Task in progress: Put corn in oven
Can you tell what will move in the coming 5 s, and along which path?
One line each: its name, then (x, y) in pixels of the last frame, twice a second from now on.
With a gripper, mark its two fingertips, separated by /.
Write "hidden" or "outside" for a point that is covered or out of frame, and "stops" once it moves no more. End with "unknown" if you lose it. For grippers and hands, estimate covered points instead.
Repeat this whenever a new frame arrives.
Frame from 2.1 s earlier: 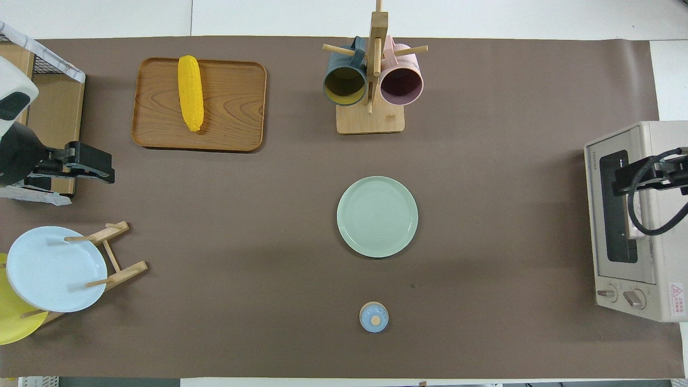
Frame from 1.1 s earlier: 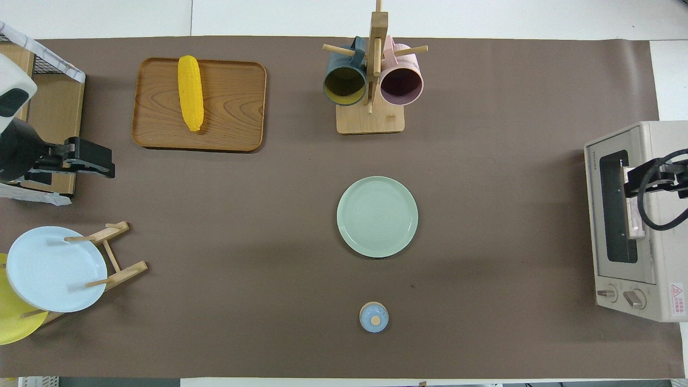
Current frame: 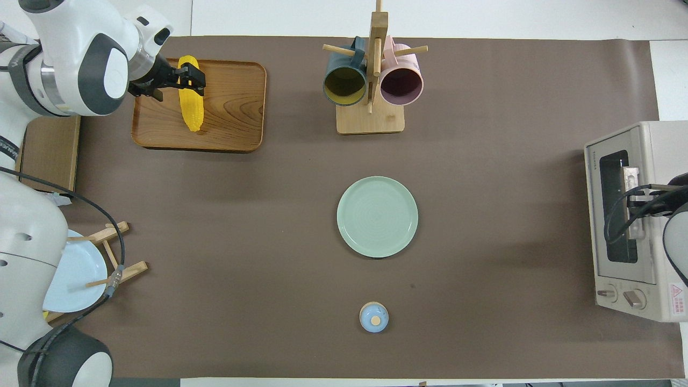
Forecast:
yellow corn cob: (190, 94) (190, 94) (190, 94) (190, 94) (192, 93) (194, 93) (212, 118) (275, 174) (365, 216) (373, 218) (374, 217)
oven door with glass window: (620, 204) (620, 204) (618, 204) (583, 207) (566, 209) (560, 210) stops
robot's left gripper: (197, 87)/(159, 93) (210, 90)/(173, 92) (210, 90)/(173, 91) (210, 92)/(175, 93) (205, 94)/(183, 94) (201, 89)/(180, 90) (222, 125)/(197, 130) (340, 199)/(314, 203) (378, 214)/(355, 217) (387, 217)/(365, 219) (389, 212)/(350, 216)
robot's right gripper: (638, 211)/(637, 211) (640, 212)/(640, 212) (619, 210)/(618, 210) (545, 199)/(545, 199) (527, 199)/(527, 199) (518, 201)/(518, 201) (493, 195)/(492, 195) (496, 188)/(490, 188) (521, 186)/(492, 181) (523, 186)/(487, 181) (526, 185)/(486, 179)

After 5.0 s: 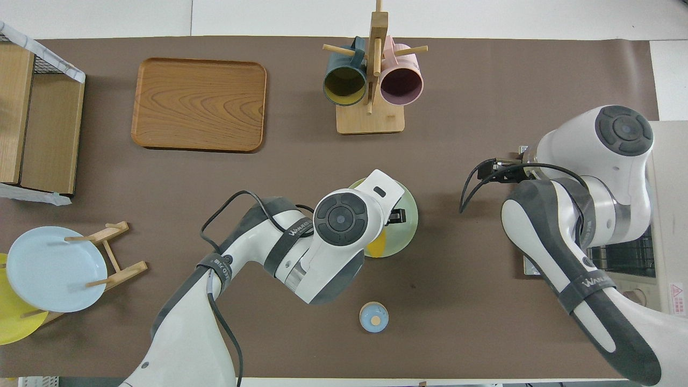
yellow corn cob: (374, 217) (374, 217) (374, 217) hidden (375, 221) (386, 228) (452, 228) (567, 227) hidden hidden hidden
pale green plate: (377, 217) (377, 217) (377, 217) hidden (378, 221) (385, 225) (445, 223) (562, 226) hidden hidden hidden
robot's left gripper: (390, 212)/(351, 216) (299, 168)/(254, 176) (173, 159)/(121, 168) (148, 194)/(90, 201) (150, 193)/(91, 201) (140, 188)/(79, 196) stops
robot's right gripper: (526, 185)/(486, 179) (519, 185)/(479, 180) (408, 196)/(365, 188) (353, 213)/(315, 208) (348, 224)/(326, 221) (347, 225)/(346, 225) (421, 195)/(420, 195) (513, 213)/(512, 213) (577, 217)/(575, 217) (585, 219)/(584, 219) (586, 218)/(583, 218)

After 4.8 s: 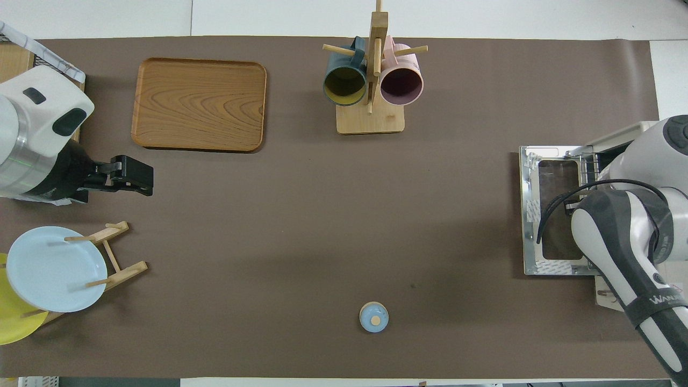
pale green plate: hidden hidden hidden (619, 221) (619, 221) (619, 221) (619, 221) hidden hidden (641, 219) (641, 219)
oven door with glass window: (558, 211) (558, 211) (558, 211) (558, 211) (558, 211) (558, 211) (558, 211) (591, 206) (616, 204) stops
robot's right gripper: (585, 217)/(584, 217) (589, 216)/(578, 217) (570, 199)/(563, 199) (528, 199)/(528, 199) (510, 204)/(510, 204) (513, 212)/(513, 212) (519, 214)/(519, 214) (581, 208)/(580, 209) (636, 208)/(635, 208) (680, 198)/(656, 201) outside/(647, 194)

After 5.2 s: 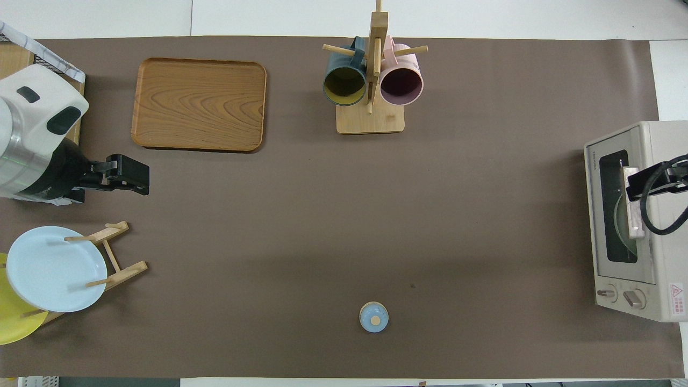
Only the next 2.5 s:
robot's right gripper: outside/(636, 193) outside/(627, 192) outside/(629, 200) (687, 197)/(623, 201) (687, 180)/(623, 185) outside/(627, 183)

